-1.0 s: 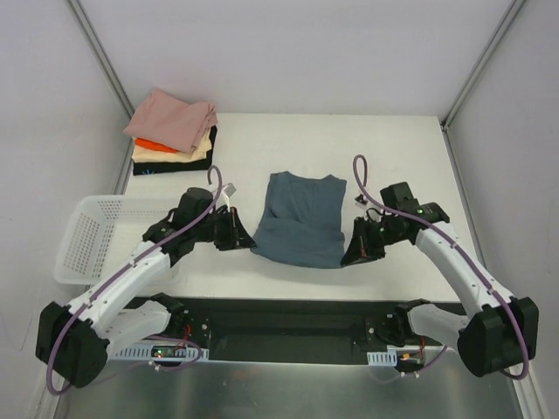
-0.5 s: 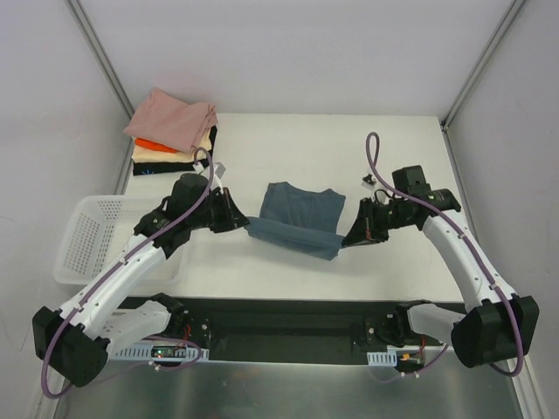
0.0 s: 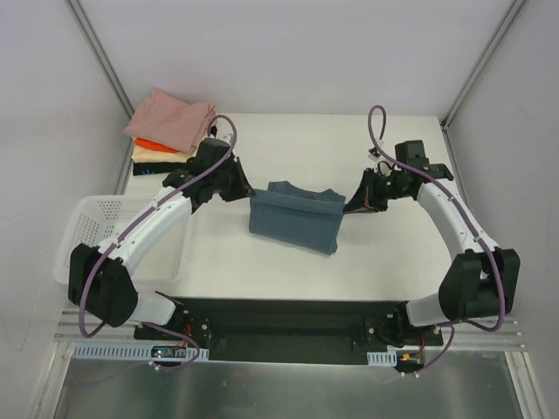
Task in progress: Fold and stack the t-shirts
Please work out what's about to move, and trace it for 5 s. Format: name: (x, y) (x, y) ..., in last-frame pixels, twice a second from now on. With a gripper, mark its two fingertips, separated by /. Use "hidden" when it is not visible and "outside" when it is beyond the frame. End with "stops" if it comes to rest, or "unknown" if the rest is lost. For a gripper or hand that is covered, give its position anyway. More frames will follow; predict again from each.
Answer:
blue t-shirt: (295, 216) (299, 208) (300, 203) (300, 203) (294, 211) (290, 228) (290, 230) (292, 230) (282, 219) (259, 190) (229, 150)
robot's left gripper: (252, 192)/(253, 192) (264, 174)/(264, 174) (254, 174)/(268, 168) (262, 180)/(285, 169) (269, 215)/(291, 204) (252, 239)/(277, 230) (238, 233)/(265, 224) (251, 234)/(268, 229) (264, 225)/(265, 224) (234, 176)/(236, 176) (202, 123)/(203, 123)
robot's right gripper: (346, 211)/(346, 211) (350, 194)/(350, 194) (339, 180)/(354, 190) (328, 182)/(347, 192) (303, 205)/(321, 215) (306, 227)/(326, 232) (344, 202)/(371, 203) (347, 208)/(374, 211) (345, 210)/(370, 215) (348, 211)/(373, 216) (350, 214)/(377, 219)

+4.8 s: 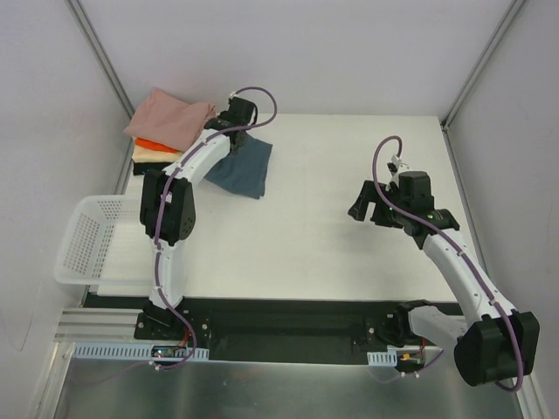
blue t-shirt: (239, 163) (217, 133) (201, 110) (188, 93) (183, 89) (183, 98) (169, 110) (165, 114) stops
robot's left gripper: (215, 147)/(216, 147) (194, 106)/(195, 107) (190, 95)/(192, 96) (170, 73)/(172, 74) (163, 69)/(165, 69) (165, 85)/(166, 85) (143, 96)/(145, 96) (125, 99)/(155, 103) (150, 102)/(182, 106) (194, 160)/(226, 153) (200, 205)/(230, 198)
robot's right gripper: (350, 212)/(376, 217) (352, 215)/(379, 220) (353, 218)/(380, 224) (354, 218)/(381, 223) (354, 219)/(381, 225) (357, 218)/(385, 224) (362, 214)/(391, 220) stops

